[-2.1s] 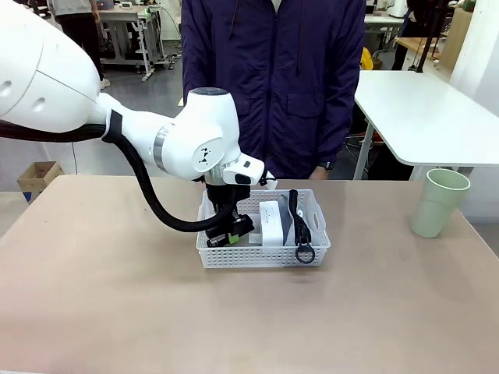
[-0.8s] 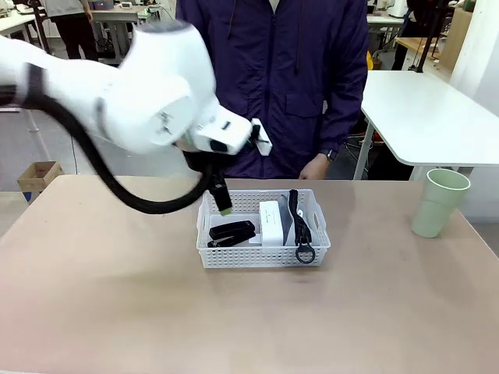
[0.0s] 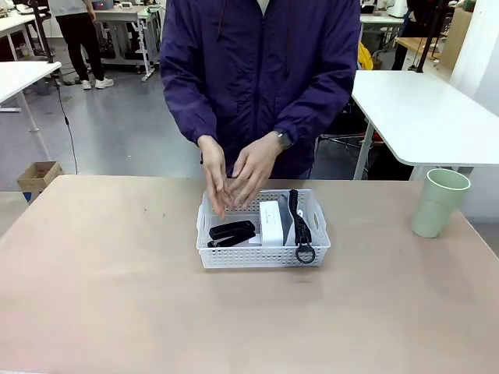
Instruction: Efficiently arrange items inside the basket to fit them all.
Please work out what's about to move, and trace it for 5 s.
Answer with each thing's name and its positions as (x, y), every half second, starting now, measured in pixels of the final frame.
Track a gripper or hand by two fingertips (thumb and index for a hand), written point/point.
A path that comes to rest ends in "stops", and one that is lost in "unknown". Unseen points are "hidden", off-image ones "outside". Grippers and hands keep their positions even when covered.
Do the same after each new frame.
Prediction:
black stapler: (232, 234) (235, 235) hidden hidden (255, 232) stops
hand on the left: (230, 203)/(223, 218) (224, 224)/(215, 240) (246, 214)/(249, 240) (226, 203)/(226, 222) (207, 191)/(203, 204) (194, 188)/(189, 199) (186, 188)/(182, 199) (186, 188)/(182, 199) (190, 188)/(186, 199) (192, 187)/(187, 198) (199, 186)/(194, 197)
hand on the right: (234, 175)/(228, 195) (218, 221)/(215, 240) (245, 228)/(253, 242) (268, 209)/(273, 222) (290, 191)/(294, 202) (294, 183)/(297, 194) (287, 183)/(290, 194) (285, 183)/(288, 194) (287, 182)/(290, 192) (289, 183)/(292, 194) (296, 182)/(299, 193)
robot's right gripper: outside outside outside outside outside outside outside outside outside (486, 229)/(480, 243) (464, 227)/(460, 241)

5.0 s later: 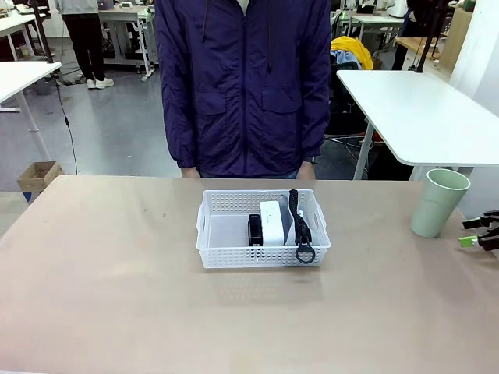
light green cup: (439, 203) (439, 203) (439, 203) (439, 203) (438, 203) (438, 202) (447, 186) (457, 187) (466, 194) (460, 193) (365, 182)
hand on the left: (199, 186)/(194, 197) (207, 185)/(203, 196) (216, 184)/(211, 195) (219, 184)/(214, 195) (221, 185)/(216, 196) (221, 185)/(217, 196) (221, 185)/(216, 196) (220, 185)/(215, 196) (218, 184)/(213, 194) stops
hand on the right: (296, 182)/(299, 193) (301, 182)/(304, 193) (305, 182)/(308, 193) (307, 182)/(311, 193) (310, 182)/(313, 193) (311, 183)/(314, 194) (310, 183)/(314, 194) (308, 183)/(311, 193) stops
robot's right gripper: (464, 227)/(460, 241) (442, 218)/(442, 237) (428, 214)/(430, 234) (430, 203)/(434, 220) (429, 200)/(435, 214) (429, 199)/(434, 211) (431, 194)/(432, 197) (452, 181)/(460, 190) (455, 194)/(470, 214) (448, 192)/(463, 211) (353, 184)/(360, 189)

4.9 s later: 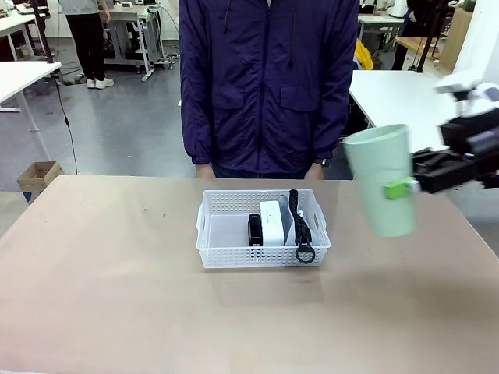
light green cup: (381, 180) (299, 192) (258, 192) (246, 185) (238, 184) (237, 183) (237, 203) (235, 226) (232, 231) (231, 235) (232, 236)
hand on the left: (215, 184)/(211, 195) (215, 185)/(211, 196) (215, 186)/(210, 197) (214, 186)/(210, 197) (214, 186)/(209, 197) (214, 186)/(210, 197) (215, 187)/(211, 198) (216, 187)/(211, 198) (217, 186)/(212, 197) (220, 185)/(215, 196) (225, 184)/(221, 195)
hand on the right: (304, 183)/(307, 194) (306, 184)/(309, 195) (308, 185)/(311, 196) (309, 185)/(312, 196) (309, 185)/(312, 196) (309, 185)/(312, 196) (309, 185)/(312, 196) (310, 185)/(313, 196) (310, 185)/(313, 196) (313, 186)/(316, 197) (317, 188)/(320, 199)
robot's right gripper: (373, 183)/(385, 192) (296, 192)/(275, 191) (283, 195)/(249, 193) (254, 193)/(217, 187) (254, 188)/(217, 182) (253, 186)/(218, 179) (253, 205)/(221, 200) (252, 225)/(220, 222) (248, 231)/(217, 228) (248, 233)/(214, 230) (249, 233)/(213, 230)

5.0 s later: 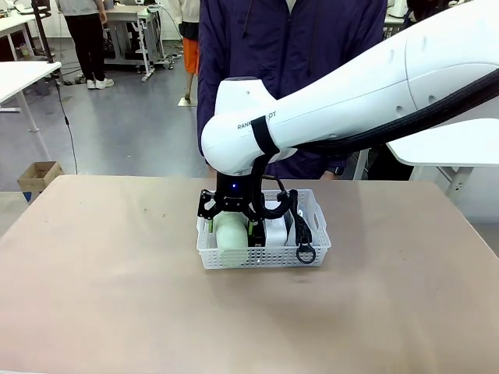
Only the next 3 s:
hand on the left: (225, 184)/(221, 195) (221, 186)/(216, 197) (217, 188)/(212, 199) stops
robot's right gripper: (249, 233)/(213, 230) (248, 226)/(212, 222) (290, 195)/(249, 184) (396, 216)/(366, 180) (497, 218)/outside outside outside

